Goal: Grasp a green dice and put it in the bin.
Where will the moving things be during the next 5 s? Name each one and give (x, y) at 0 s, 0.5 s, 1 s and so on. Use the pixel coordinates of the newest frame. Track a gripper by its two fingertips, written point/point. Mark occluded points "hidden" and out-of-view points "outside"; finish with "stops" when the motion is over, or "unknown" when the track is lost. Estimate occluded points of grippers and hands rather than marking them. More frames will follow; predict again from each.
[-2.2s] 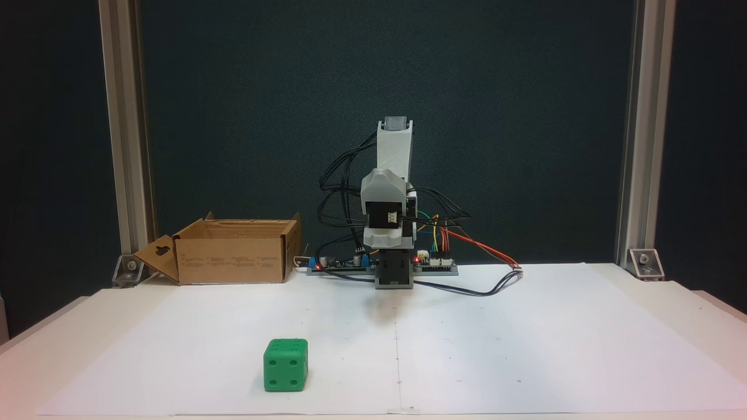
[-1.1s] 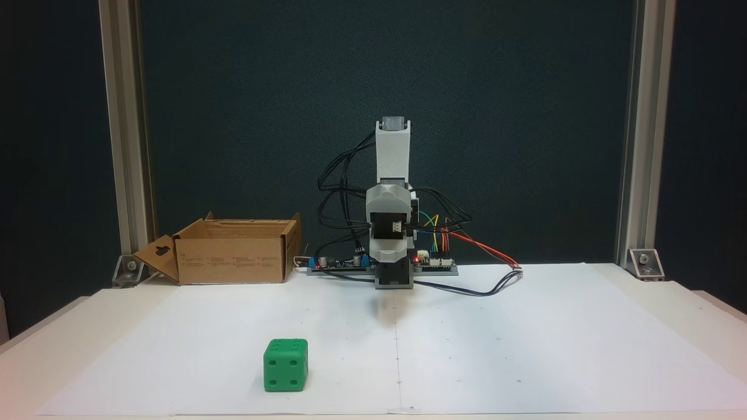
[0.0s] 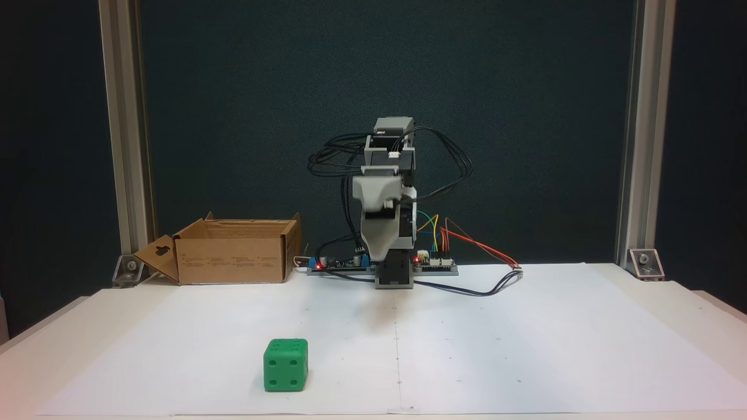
gripper: (377, 205)/(382, 242) (337, 232)/(354, 244) (317, 238)/(340, 236) (315, 246)/(332, 245) (300, 297)/(317, 283) (287, 324)/(306, 306) (282, 328)/(300, 309) (277, 357)/(296, 331) (269, 367)/(289, 341) (267, 380)/(287, 353) (263, 388)/(284, 361)

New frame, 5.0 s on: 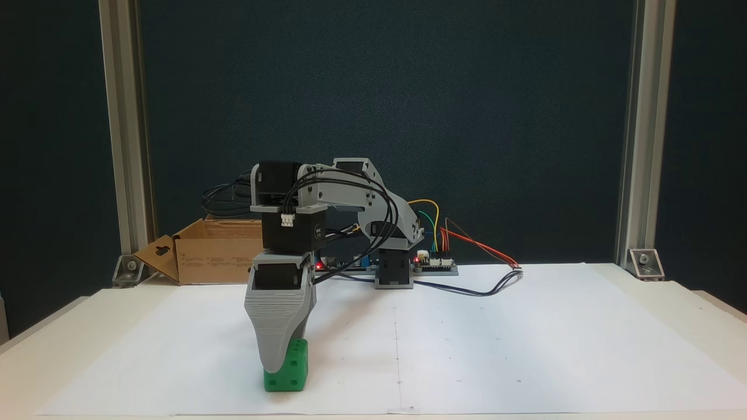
green dice: (286, 365) (286, 365) (286, 365) (286, 365) (285, 365) (285, 364) (284, 356) (285, 308) (283, 242) (270, 206) hidden
gripper: (263, 388)/(284, 361) (262, 391)/(283, 364) (264, 402)/(285, 372) (262, 413)/(283, 383) (263, 418)/(281, 391) (258, 418)/(275, 395) (264, 411)/(275, 395) (266, 339)/(279, 328) (259, 253)/(275, 254) (235, 194)/(254, 201) (223, 227)/(240, 232)

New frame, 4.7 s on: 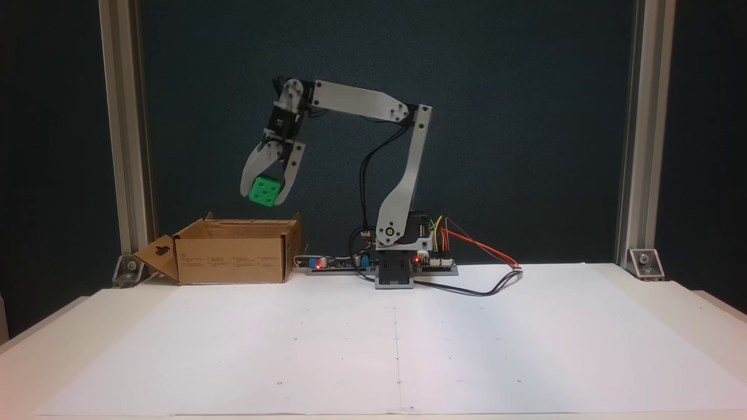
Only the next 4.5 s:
gripper: (238, 193)/(256, 200) (216, 232)/(232, 237) (202, 199)/(230, 213) (184, 132)/(218, 168) (349, 166)/(361, 203) (382, 175)/(387, 218) (385, 203)/(389, 249) (387, 197)/(390, 246) (388, 180)/(391, 229) (389, 180)/(392, 229)

